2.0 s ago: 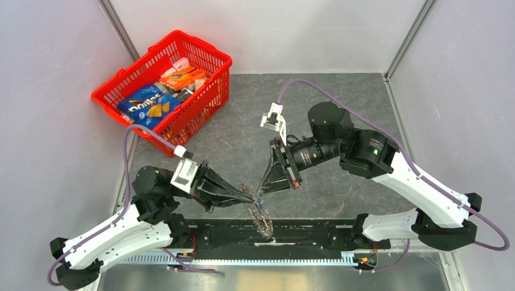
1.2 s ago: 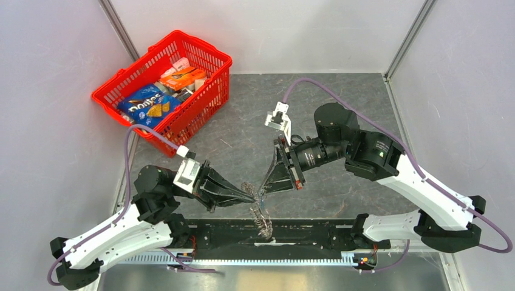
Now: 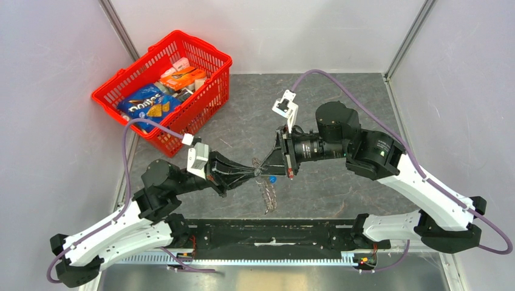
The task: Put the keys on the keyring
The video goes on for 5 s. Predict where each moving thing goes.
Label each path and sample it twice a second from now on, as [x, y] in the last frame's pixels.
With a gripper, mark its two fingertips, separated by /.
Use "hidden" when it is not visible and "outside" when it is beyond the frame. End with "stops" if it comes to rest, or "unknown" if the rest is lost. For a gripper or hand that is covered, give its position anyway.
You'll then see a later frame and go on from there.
large metal keyring: [264, 185] [266, 175] [264, 167] [262, 158] [256, 159] [254, 163] [247, 169] [245, 175] [247, 178] stops
blue-headed key: [271, 178] [262, 167] [262, 159] [252, 156] [251, 161] [248, 167] [237, 173] [236, 177] [239, 179] stops
black-headed key: [267, 211] [274, 189] [273, 176] [274, 171] [272, 175] [270, 179] [261, 187] [260, 194] [263, 197] stops
robot's left gripper: [261, 171]/[261, 171] [261, 164]/[261, 164] [259, 155]/[259, 155] [254, 151]/[254, 151] [252, 156]/[252, 156] [244, 159]/[244, 159] [231, 167]/[231, 167] [235, 169]/[235, 169] [237, 171]/[237, 171] stops
robot's right gripper: [255, 172]/[255, 172] [251, 162]/[251, 162] [248, 153]/[248, 153] [245, 150]/[245, 150] [248, 155]/[249, 154] [266, 163]/[268, 160] [270, 171]/[269, 158] [267, 179]/[261, 159] [248, 173]/[241, 154] [246, 174]/[239, 157] [239, 171]/[233, 159]

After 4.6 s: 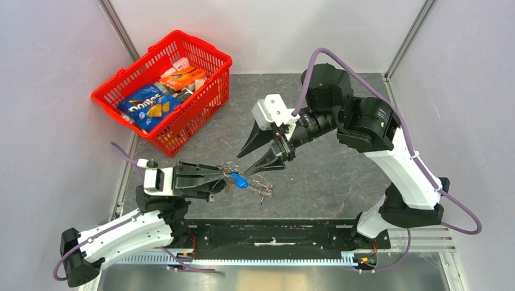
large metal keyring: [247, 179] [247, 179] [248, 179] [249, 179] [255, 181] [263, 182] [256, 186] [265, 189] [267, 182] [265, 183] [261, 187]
blue-headed key: [239, 181] [239, 181] [241, 180] [242, 180] [247, 179] [253, 176] [252, 177] [256, 179] [255, 179] [254, 179] [251, 179]
black-headed key: [262, 199] [263, 198] [264, 197] [265, 193] [274, 196] [274, 202] [251, 215] [265, 222] [278, 210] [273, 209] [261, 217]
robot's left gripper: [236, 173]/[236, 173] [236, 173]/[236, 173] [238, 173]/[238, 173] [239, 173]/[239, 173] [228, 176]/[228, 177] [231, 169]/[231, 173] [236, 160]/[236, 169] [247, 151]/[246, 159] [253, 158]/[253, 164] [253, 163]/[252, 168] [254, 169]/[254, 169]
robot's right gripper: [244, 173]/[237, 157] [238, 171]/[234, 160] [238, 170]/[235, 163] [238, 169]/[238, 169] [247, 167]/[247, 167] [257, 164]/[257, 164] [258, 168]/[258, 168] [263, 169]/[263, 169] [262, 171]/[262, 171] stops

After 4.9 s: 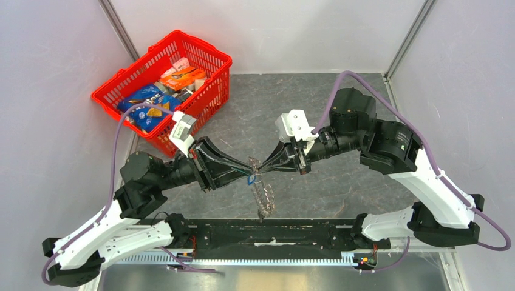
large metal keyring: [261, 187] [261, 187] [262, 183] [261, 183] [260, 179] [262, 179] [263, 178] [262, 176] stops
blue-headed key: [251, 179] [249, 179] [251, 181] [252, 178] [254, 178] [257, 175] [259, 171] [257, 169] [258, 167] [255, 168] [254, 169]
black-headed key: [261, 217] [260, 218] [268, 213] [270, 216] [265, 210] [266, 211] [264, 211] [263, 208] [259, 205] stops
robot's left gripper: [253, 169]/[253, 170] [254, 169]/[254, 169] [253, 168]/[253, 168] [252, 167]/[252, 167] [255, 167]/[255, 167] [254, 165]/[253, 168] [249, 163]/[248, 168] [252, 157]/[251, 162] [244, 157]/[244, 162] [250, 162]/[249, 167] [252, 163]/[252, 167]
robot's right gripper: [258, 169]/[258, 169] [259, 169]/[259, 169] [258, 167]/[258, 167] [257, 162]/[257, 162] [255, 157]/[255, 157] [257, 155]/[257, 155] [260, 151]/[260, 151] [257, 150]/[257, 150] [260, 152]/[260, 152] [255, 152]/[255, 152] [255, 154]/[255, 154]

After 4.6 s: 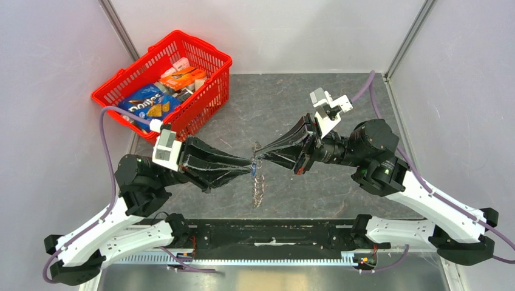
large metal keyring: [258, 174] [258, 176] [258, 178] [258, 178] [256, 178] [256, 178] [257, 180] [261, 182] [269, 188] [272, 194] [273, 197]
blue-headed key: [254, 168] [254, 170] [254, 171] [254, 172] [252, 172] [251, 173] [253, 174] [258, 177] [264, 183] [268, 189] [268, 193]
black-headed key: [256, 206] [257, 208] [257, 210] [257, 212] [254, 211] [254, 209] [255, 211] [258, 214] [265, 219] [265, 223] [270, 228]
robot's left gripper: [251, 162]/[251, 167] [252, 163]/[252, 167] [244, 164]/[244, 171] [252, 159]/[251, 169] [251, 159]/[251, 168] [252, 162]/[252, 164] [253, 163]/[253, 163] [260, 165]/[260, 165] [268, 172]/[268, 172] [271, 180]/[271, 180] [271, 184]/[271, 184]
robot's right gripper: [255, 152]/[255, 152] [255, 154]/[255, 154] [255, 155]/[255, 155] [255, 155]/[255, 155] [252, 155]/[252, 155] [251, 156]/[251, 156] [252, 157]/[252, 157] [264, 168]/[262, 157] [268, 176]/[267, 163] [272, 187]/[271, 178] [272, 184]/[272, 184]

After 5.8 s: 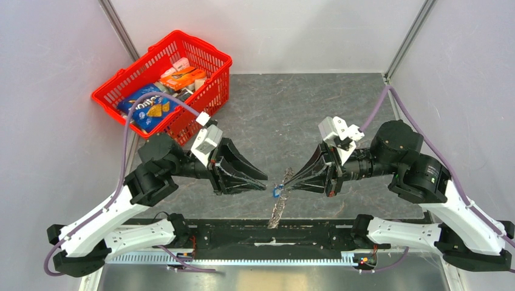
large metal keyring: [281, 199] [279, 202] [277, 205] [276, 204] [276, 203] [274, 201] [272, 199] [265, 197] stops
blue-headed key: [277, 191] [274, 195] [272, 196] [271, 196] [271, 198] [271, 197] [270, 196] [265, 197] [262, 197] stops
robot's left gripper: [267, 178]/[265, 186] [269, 177]/[267, 185] [267, 183]/[264, 192] [268, 185]/[264, 194] [268, 189]/[268, 189] [268, 188]/[268, 188] [264, 188]/[264, 188] [260, 189]/[260, 189] [257, 187]/[257, 187] stops
robot's right gripper: [284, 185]/[284, 185] [282, 189]/[282, 189] [279, 188]/[279, 188] [278, 187]/[278, 187] [278, 187]/[278, 187] [273, 186]/[273, 186] [270, 181]/[270, 181] [261, 178]/[261, 178] [261, 179]/[261, 179] [258, 182]/[258, 182] [261, 185]/[261, 185]

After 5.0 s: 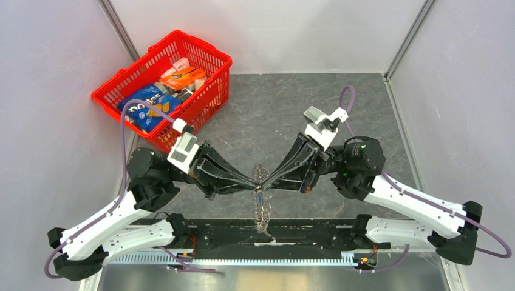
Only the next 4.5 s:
large metal keyring: [262, 199] [268, 199] [267, 206] [274, 192] [271, 169] [278, 170] [286, 169] stops
blue-headed key: [260, 196] [264, 192] [266, 198] [272, 189] [273, 164] [281, 165] hidden [291, 158] stops
black-headed key: [269, 235] [265, 228] [254, 231] [277, 221] [267, 185] stops
robot's left gripper: [258, 185]/[258, 185] [263, 183]/[263, 183] [269, 179]/[269, 179] [271, 176]/[271, 176] [257, 164]/[257, 165] [246, 154]/[251, 167] [243, 153]/[250, 167] [245, 153]/[252, 166] [242, 152]/[251, 166] [231, 140]/[246, 154]
robot's right gripper: [260, 185]/[260, 185] [271, 189]/[271, 189] [266, 189]/[266, 189] [272, 175]/[272, 175] [273, 156]/[273, 156] [282, 155]/[282, 155] [286, 146]/[286, 146] [289, 145]/[293, 145] [284, 132]/[305, 132] [301, 115]/[325, 116]

